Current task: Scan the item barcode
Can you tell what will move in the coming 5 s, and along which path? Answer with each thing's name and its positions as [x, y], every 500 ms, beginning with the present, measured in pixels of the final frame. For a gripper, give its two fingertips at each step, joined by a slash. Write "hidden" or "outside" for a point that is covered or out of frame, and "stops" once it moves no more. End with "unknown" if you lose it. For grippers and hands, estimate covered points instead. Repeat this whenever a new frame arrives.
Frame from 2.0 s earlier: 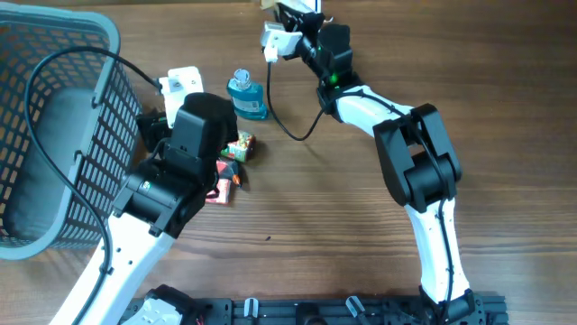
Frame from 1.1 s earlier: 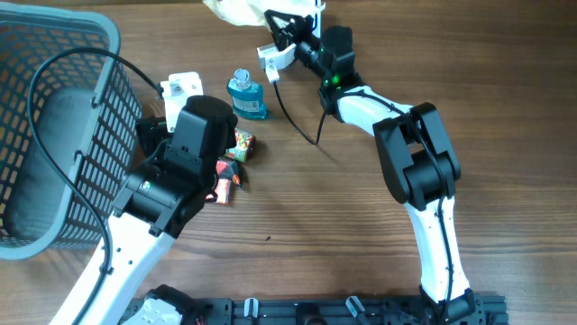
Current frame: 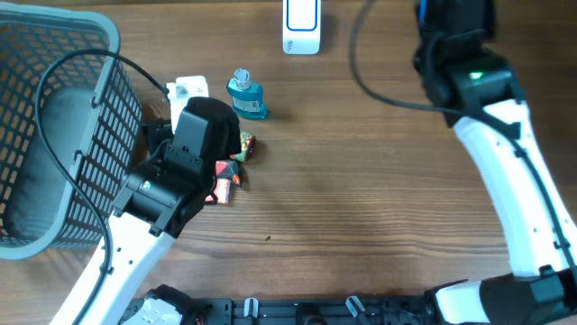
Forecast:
cream snack pouch: hidden [537, 135] [541, 162] [543, 167] stops
robot's left gripper: [166, 121]/[221, 116] [189, 124]/[242, 123] [193, 125]/[245, 125] [194, 122]/[247, 122] [176, 132]/[232, 133] [206, 83]/[259, 86] [201, 43]/[252, 43] [214, 61]/[260, 63] [224, 75]/[267, 78] [225, 85]/[265, 91] [227, 91]/[263, 98]
robot's right gripper: outside [563, 128]/[564, 129] [543, 149]/[567, 185] [563, 87]/outside [415, 115]/[454, 138] [405, 127]/[446, 152] [411, 130]/[453, 155] stops

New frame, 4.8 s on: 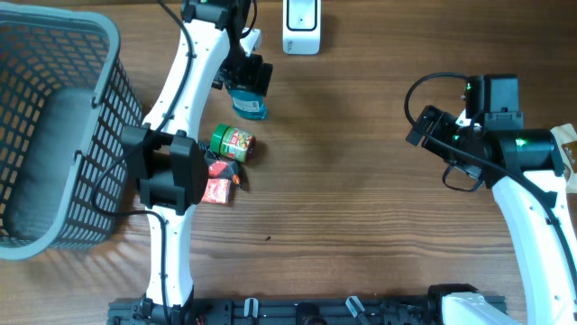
blue mouthwash bottle: [246, 96] [246, 96] [248, 101] [261, 108] [307, 93] [335, 93] [329, 84] [318, 56] hidden hidden hidden
robot's left gripper: [226, 87]/[264, 94] [231, 92]/[261, 98] [231, 99]/[257, 104] [249, 109]/[275, 105] [293, 98]/[313, 79] [320, 101]/[337, 77] [313, 90]/[332, 70] [298, 65]/[323, 57] [290, 21]/[319, 20] outside outside
robot's right gripper: [414, 128]/[457, 152] [415, 128]/[457, 152] [415, 127]/[457, 151] [415, 127]/[457, 151] [415, 126]/[457, 150] [412, 128]/[454, 152] [414, 128]/[456, 151] [418, 121]/[460, 144] [421, 113]/[464, 136] [428, 98]/[473, 120] [430, 81]/[476, 101]

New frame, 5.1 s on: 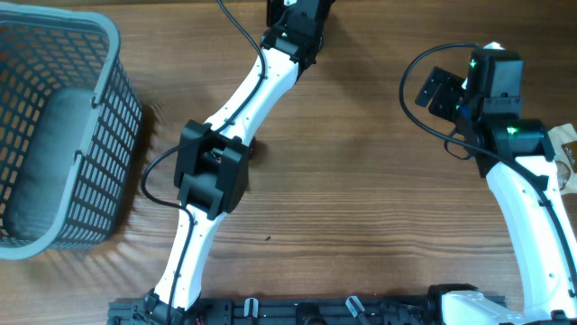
blue mouthwash bottle: hidden [283, 3] [280, 4] [284, 6] [294, 7] [302, 6] [338, 19] [379, 52] hidden hidden [397, 152]
robot's left gripper: outside [278, 6]/[304, 5] [273, 6]/[298, 4] [279, 14]/[303, 12] [290, 16]/[315, 14] [292, 7]/[316, 3] [329, 11]/[354, 13] [392, 78]/[415, 92] [403, 113]/[429, 128] [388, 139]/[415, 156] [385, 145]/[410, 162]
robot's right gripper: [430, 81]/[476, 100] [425, 79]/[470, 96] [413, 76]/[457, 90] [410, 74]/[455, 88] [410, 75]/[455, 86] [410, 75]/[455, 84] [505, 58]/[570, 81] [574, 140]/outside [574, 141]/outside [570, 145]/outside [569, 146]/outside

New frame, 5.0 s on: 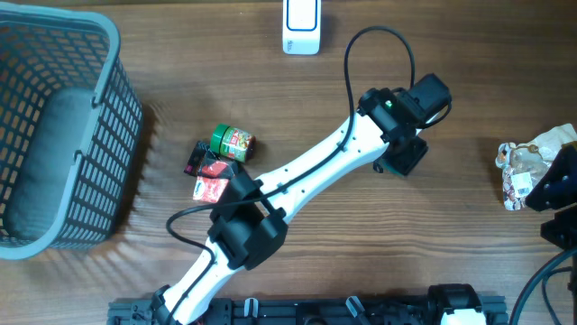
blue mouthwash bottle: [397, 152] [397, 153] [397, 154] [397, 154] [397, 154] [397, 154] [397, 154] [397, 154] [399, 154] [410, 151] [499, 142]
robot's left gripper: [385, 145]/[410, 162] [385, 143]/[409, 162] [384, 140]/[413, 163] [381, 133]/[418, 162] [242, 47]/[299, 49] [191, 44]/[247, 36] [182, 63]/[232, 51] [205, 109]/[246, 93] [207, 134]/[246, 118] stops
robot's right gripper: [569, 146]/outside [569, 147]/outside [570, 146]/outside [569, 147]/outside [502, 129]/[566, 158] [395, 115]/[442, 120] [382, 135]/[425, 131] [380, 145]/[422, 140] [393, 144]/[409, 142] [411, 138]/[424, 137] [501, 124]/[516, 129]

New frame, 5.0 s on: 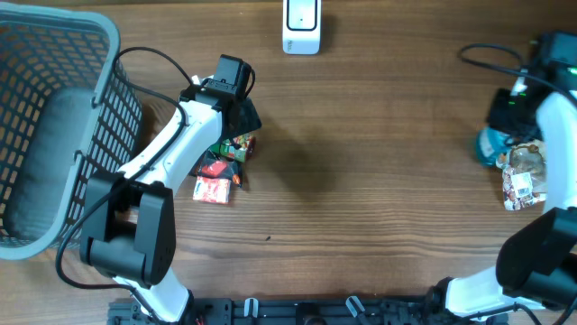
cream snack pouch: [543, 167] [558, 173] stops
blue mouthwash bottle: [499, 142] [532, 156] stops
small jar with green lid: [233, 143] [233, 143] [233, 143] [233, 143] [233, 143] [233, 143] [233, 143] hidden [215, 121] [213, 122] [226, 127]
robot's left gripper: [206, 137]/[245, 121] [206, 139]/[245, 124] [199, 111]/[244, 105] [213, 122]/[252, 141] [219, 127]/[255, 145] [220, 136]/[255, 153] [217, 136]/[247, 150] [196, 128]/[228, 141] [213, 115]/[245, 131] [201, 120]/[230, 133] [206, 123]/[238, 140]
robot's right gripper: [501, 124]/[516, 129] [540, 123]/outside [550, 97]/outside [528, 91]/[575, 126] [527, 91]/[575, 125] [527, 92]/[574, 127] [527, 92]/[574, 127] [530, 84]/[575, 119] [525, 81]/[570, 115] [521, 79]/[565, 114] [521, 79]/[564, 114]

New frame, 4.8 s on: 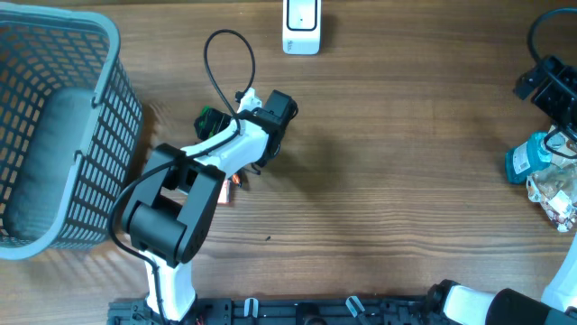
small jar with green lid: [212, 123] [247, 134] [282, 146] [313, 164] stops
robot's left gripper: [199, 123]/[232, 138] [226, 126]/[256, 145] [270, 142]/[293, 168] [301, 159]/[322, 188] [311, 142]/[347, 166] [186, 82]/[242, 80] [140, 97]/[193, 84] [128, 115]/[174, 94] [130, 121]/[176, 101] stops
robot's right gripper: [521, 79]/[564, 114] [521, 79]/[564, 114] [521, 80]/[564, 115] [521, 80]/[564, 115] [516, 83]/[559, 117] [452, 97]/[499, 122] [333, 136]/[379, 136] [298, 140]/[342, 144] [299, 139]/[341, 151] [300, 141]/[342, 152] [294, 150]/[336, 157]

